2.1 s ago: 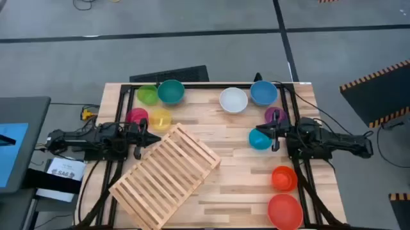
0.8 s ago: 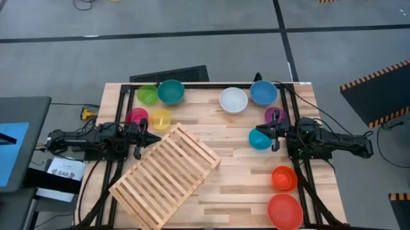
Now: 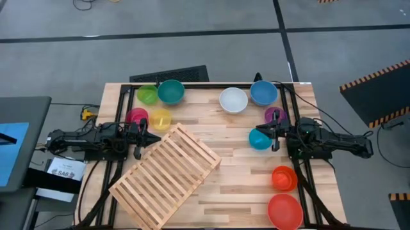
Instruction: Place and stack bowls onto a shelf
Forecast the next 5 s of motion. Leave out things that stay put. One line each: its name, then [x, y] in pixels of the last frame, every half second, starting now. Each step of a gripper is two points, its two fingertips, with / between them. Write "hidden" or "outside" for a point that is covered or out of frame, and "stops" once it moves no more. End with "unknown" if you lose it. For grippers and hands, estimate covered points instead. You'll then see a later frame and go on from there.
white bowl: [234, 100] [234, 100] [234, 100] [234, 100] [234, 100] [234, 101] [230, 102] [221, 110] [213, 123] [204, 129] [196, 137]
robot's left gripper: [161, 140]/[161, 140] [161, 140]/[161, 140] [161, 140]/[161, 140] [161, 140]/[161, 140] [161, 140]/[161, 140] [161, 140]/[161, 140] [161, 140]/[161, 140] [161, 140]/[161, 140] [155, 128]/[155, 128] [146, 116]/[146, 116] [151, 123]/[151, 123]
robot's right gripper: [255, 129]/[256, 127] [255, 129]/[256, 127] [278, 109]/[277, 108] [253, 88]/[253, 87] [245, 98]/[247, 98] [240, 105]/[247, 107] [243, 104]/[243, 104] [225, 110]/[225, 110] [221, 112]/[221, 112] [203, 129]/[203, 129] [196, 134]/[197, 134]

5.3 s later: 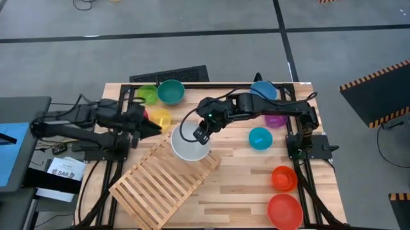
white bowl: [191, 141] [177, 164] [164, 187] [158, 190] [153, 192] [149, 191] [145, 188] stops
robot's left gripper: [162, 129]/[162, 133] [154, 103]/[155, 109] [152, 105]/[153, 111] [151, 109]/[152, 115] [150, 106]/[152, 112] [150, 106]/[152, 111] [150, 106]/[152, 112] [163, 117]/[163, 123] [163, 111]/[163, 117] [164, 105]/[166, 109] [165, 106]/[167, 110]
robot's right gripper: [198, 130]/[198, 130] [183, 150]/[183, 149] [168, 173]/[168, 173] [164, 180]/[164, 180] [161, 178]/[163, 177] [162, 177]/[168, 169] [183, 157]/[188, 147] [227, 132]/[235, 124] [256, 121]/[265, 120] [265, 106]/[273, 110] [266, 103]/[272, 107]

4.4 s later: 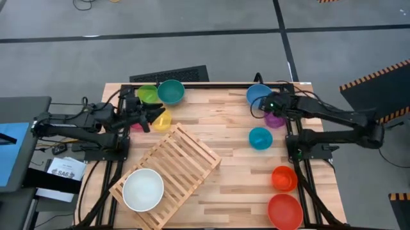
large blue bowl: [260, 96] [260, 96] [244, 100] [228, 103] [198, 159] [158, 177] [148, 190] [147, 187] [142, 188] stops
robot's left gripper: [163, 104]/[165, 108] [165, 105]/[167, 109] [165, 106]/[167, 111] [163, 102]/[166, 107] [163, 101]/[166, 105] [155, 109]/[156, 114] [151, 108]/[152, 113] stops
robot's right gripper: [265, 107]/[273, 111] [266, 104]/[273, 108] [267, 104]/[269, 105] [244, 93]/[244, 93] [203, 144]/[203, 143] [167, 160]/[167, 160] [156, 172]/[157, 170] [155, 168]/[156, 166] [153, 166]/[158, 157] [197, 150]/[202, 139] [232, 145]/[238, 135]

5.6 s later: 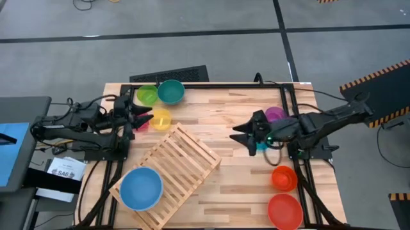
small pink bowl: [137, 119] [137, 119] [137, 119] [137, 119] [137, 119] [137, 119] [137, 119] [137, 118] [135, 111] [152, 107] [178, 126]
robot's left gripper: [154, 110]/[155, 116] [160, 113]/[161, 119] [159, 116]/[160, 122] [150, 94]/[154, 99] [143, 107]/[148, 109] [144, 120]/[149, 122] [143, 122]/[148, 125] [144, 124]/[147, 126] [144, 116]/[144, 116] [161, 112]/[161, 112] [177, 143]/[177, 143]
robot's right gripper: [230, 136]/[233, 129] [225, 129]/[227, 119] [224, 108]/[228, 100] [223, 108]/[227, 100] [219, 111]/[224, 104] [217, 114]/[222, 107] [217, 114]/[222, 107] [217, 114]/[222, 107] [217, 114]/[222, 107] [216, 107]/[220, 101] [216, 107]/[220, 101]

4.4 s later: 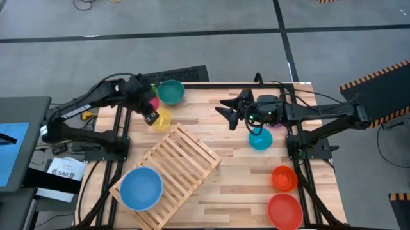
small pink bowl: [146, 103] [178, 124] [180, 136] [182, 146] [183, 148] [183, 148] [183, 149] [181, 151] [176, 155] stops
robot's left gripper: [156, 111]/[156, 111] [177, 138]/[177, 138] [175, 154]/[175, 154] [173, 157]/[173, 157] [175, 157]/[171, 161] [188, 132]/[186, 138] [199, 129]/[199, 129] [197, 139]/[197, 139] [192, 141]/[192, 141] [179, 105]/[179, 105] [170, 103]/[170, 103]
robot's right gripper: [216, 107]/[220, 101] [216, 107]/[220, 101] [216, 106]/[220, 101] [216, 105]/[221, 99] [216, 105]/[221, 99] [216, 104]/[221, 99] [216, 101]/[221, 96] [217, 96]/[222, 91] [217, 95]/[222, 90] [247, 117]/[254, 115] [266, 136]/[275, 136]

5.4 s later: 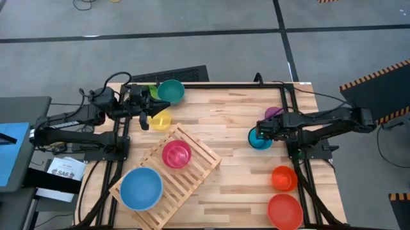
small turquoise bowl: [260, 139] [260, 139] [238, 131] [203, 132] [182, 144] [179, 148] [174, 155] stops
robot's left gripper: [170, 103]/[170, 103] [170, 103]/[170, 103] [168, 97]/[168, 97] [167, 93]/[167, 93] [167, 94]/[167, 94] [167, 93]/[167, 93] [167, 93]/[167, 93] [169, 96]/[169, 96] [169, 98]/[170, 100] [168, 104]/[172, 110] [169, 100]/[175, 104]
robot's right gripper: [267, 137]/[276, 137] [270, 138]/[272, 138] [246, 124]/[246, 124] [204, 126]/[204, 125] [186, 139]/[186, 138] [184, 139]/[185, 138] [182, 144]/[185, 136] [221, 128]/[224, 119] [226, 126]/[230, 121] [225, 125]/[230, 120] [225, 123]/[230, 118]

